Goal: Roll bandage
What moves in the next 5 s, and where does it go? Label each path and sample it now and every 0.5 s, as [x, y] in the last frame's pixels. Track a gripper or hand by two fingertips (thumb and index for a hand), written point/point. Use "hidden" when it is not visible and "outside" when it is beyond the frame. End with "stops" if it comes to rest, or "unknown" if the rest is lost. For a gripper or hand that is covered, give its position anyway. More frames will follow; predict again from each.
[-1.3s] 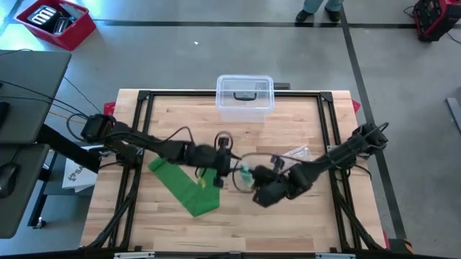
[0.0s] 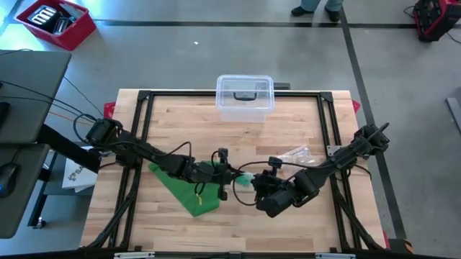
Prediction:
plastic bag with teal roll: [245, 180] [243, 182] [240, 183] [239, 186] stops
hand on the right: outside outside outside outside outside outside outside outside [290, 19]/[295, 25] [238, 10]/[243, 15] outside
robot's left gripper: [245, 172]/[245, 172] [243, 177]/[243, 177] [241, 176]/[241, 176] [241, 180]/[241, 180] stops
robot's right gripper: [253, 180]/[254, 177] [251, 178]/[252, 175] [257, 177]/[258, 176] [268, 187]/[271, 178] [246, 188]/[247, 182] [247, 185]/[247, 183] [245, 183]/[245, 181] [243, 183]/[243, 183] [247, 184]/[248, 177] [243, 185]/[243, 184] [244, 183]/[244, 183]

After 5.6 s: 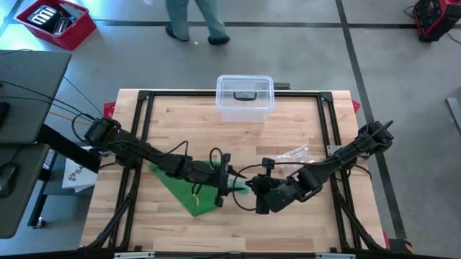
plastic bag with teal roll: [240, 185] [241, 185] [246, 184] [248, 185] [249, 187] stops
robot's left gripper: [247, 179]/[245, 189] [247, 181]/[246, 183] [241, 177]/[241, 179] [238, 176]/[237, 179] [250, 179]/[248, 187] [251, 180]/[250, 186] [247, 180]/[246, 181] [240, 180]/[239, 182] [234, 180]/[234, 182] [232, 180]/[232, 182] [230, 179]/[230, 182]
robot's right gripper: [246, 182]/[246, 182] [246, 183]/[246, 183] [251, 183]/[251, 183] [256, 183]/[256, 183] stops

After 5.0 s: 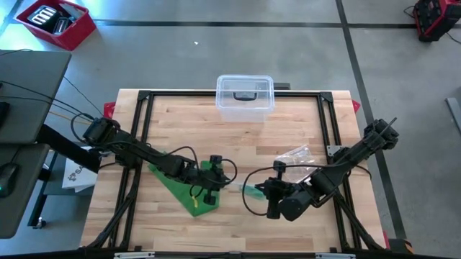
plastic bag with teal roll: [247, 189] [247, 190] [246, 190] [245, 190] [247, 191] [249, 191] [247, 191] [248, 190] [227, 163] [215, 150] [206, 141]
hand on the left: outside outside outside outside outside outside outside [143, 11]/[140, 16] [136, 36]/[133, 40] [135, 44]/[131, 49] [135, 47]/[130, 52]
robot's left gripper: [230, 179]/[230, 182] [232, 176]/[231, 184] [230, 182]/[230, 183] [234, 180]/[233, 183] [245, 183]/[243, 191] [244, 183]/[244, 183] [240, 182]/[239, 187] [246, 180]/[244, 189] [230, 161]/[230, 162] [196, 130]/[196, 130] [198, 146]/[199, 150]

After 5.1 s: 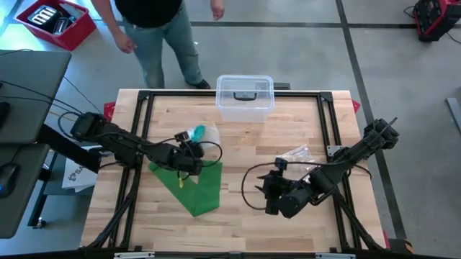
clear plastic box: [245, 101] [245, 101] [245, 101] [259, 128] [266, 139] [263, 145] [262, 147] [262, 147] [260, 148] [257, 145] [255, 144]
clear lid with black handle: [245, 92] [245, 92] [245, 94] [258, 124] [266, 136] [263, 143] [262, 144] [262, 145] [260, 145] [257, 140] [254, 139]
empty clear plastic bag: [297, 166] [297, 166] [297, 166] [297, 166] [299, 168] [298, 170] [298, 170] [298, 170] [292, 181] [290, 184] [289, 185]
hand on the left: [135, 47]/[130, 53] [107, 60]/[102, 63] [138, 60]/[135, 65] [107, 35]/[103, 40] [99, 24]/[94, 28] [99, 26]/[93, 29] [101, 28]/[95, 30] [101, 32]/[95, 33] [101, 34]/[95, 36] [106, 32]/[99, 34] [119, 28]/[112, 30]
hand on the right: [214, 16]/[217, 20] [184, 8]/[189, 6] outside [180, 6]/[184, 5] [168, 3]/[173, 6] outside outside outside outside outside outside
robot's left gripper: [197, 144]/[200, 150] [204, 135]/[208, 144] [213, 105]/[219, 112] [221, 115]/[225, 122] [230, 116]/[234, 123] [230, 119]/[231, 128] [230, 132]/[231, 140] [232, 136]/[234, 144] [236, 134]/[239, 141] stops
robot's right gripper: [255, 185]/[257, 178] [256, 134]/[256, 128] [263, 107]/[265, 102] [265, 118]/[267, 114] [266, 127]/[268, 123] [265, 134]/[267, 130] [256, 147]/[259, 142] [249, 149]/[256, 144] [246, 152]/[251, 146] [247, 145]/[251, 139] [249, 143]/[248, 133]

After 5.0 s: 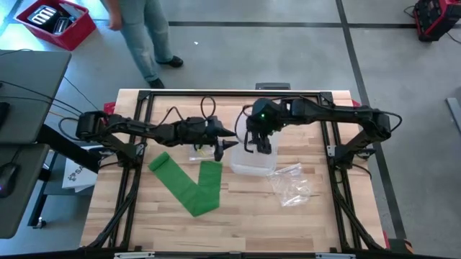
plastic bag with teal roll: [206, 142] [206, 142] [206, 142] [205, 142] [205, 142] [205, 142] [204, 142] [202, 141] [200, 139] stops
clear plastic box: [255, 144] [254, 144] [250, 144] [246, 144] [244, 143] [242, 142] [241, 141] [238, 139] [235, 138] [232, 138] [229, 137]
clear lid with black handle: [254, 139] [254, 140] [250, 140] [246, 139] [244, 139] [242, 138] [241, 137] [238, 135] [235, 133] [232, 133] [229, 131]
hand on the left: [119, 28]/[112, 30] [139, 19]/[134, 24] [121, 15]/[116, 20] [104, 12]/[100, 18] [95, 18]/[91, 24] [86, 24]/[82, 30] outside outside outside [39, 6]/[34, 10] outside
robot's left gripper: [236, 134]/[238, 142] [229, 130]/[232, 137] [229, 130]/[232, 136] [228, 129]/[232, 136] [228, 130]/[231, 136] [228, 126]/[231, 133] [228, 127]/[231, 133] [224, 123]/[227, 130] stops
robot's right gripper: [249, 143]/[248, 133] [250, 139]/[243, 131] [246, 144]/[239, 138] [240, 139]/[235, 131] [239, 137]/[235, 127] [239, 134]/[236, 125] [238, 135]/[234, 125] [237, 132]/[234, 123] [237, 131]/[234, 122] [235, 134]/[230, 126] [232, 134]/[227, 126]

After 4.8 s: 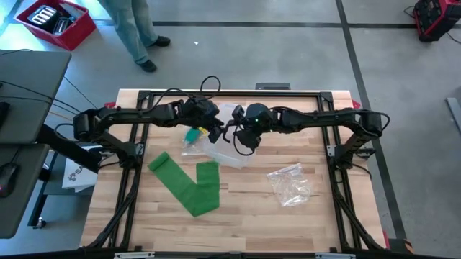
clear lid with black handle: [230, 132] [229, 131] [228, 130] [228, 130] [228, 129] [228, 130] [228, 131] [240, 122] [272, 100] [290, 108] [290, 113]
hand on the left: outside outside outside outside [84, 13]/[81, 19] [77, 13]/[74, 19] [65, 14]/[60, 19] [66, 16]/[61, 22] [87, 21]/[83, 27] [84, 27]/[79, 32] outside
robot's left gripper: [224, 125]/[228, 131] [217, 118]/[221, 123] [223, 123]/[224, 126] [226, 123]/[228, 126] [230, 123]/[231, 126] [230, 124]/[231, 126] [225, 109]/[226, 112] [197, 97]/[199, 100] [196, 103]/[198, 107] [190, 112]/[192, 115] [183, 132]/[185, 134]
robot's right gripper: [233, 134]/[227, 127] [232, 133]/[227, 125] [232, 133]/[227, 124] [231, 132]/[227, 124] [229, 129]/[226, 120] [231, 132]/[229, 129] [231, 129]/[230, 128] [239, 112]/[239, 111] [281, 84]/[282, 83] [295, 104]/[295, 103] [293, 110]/[293, 108]

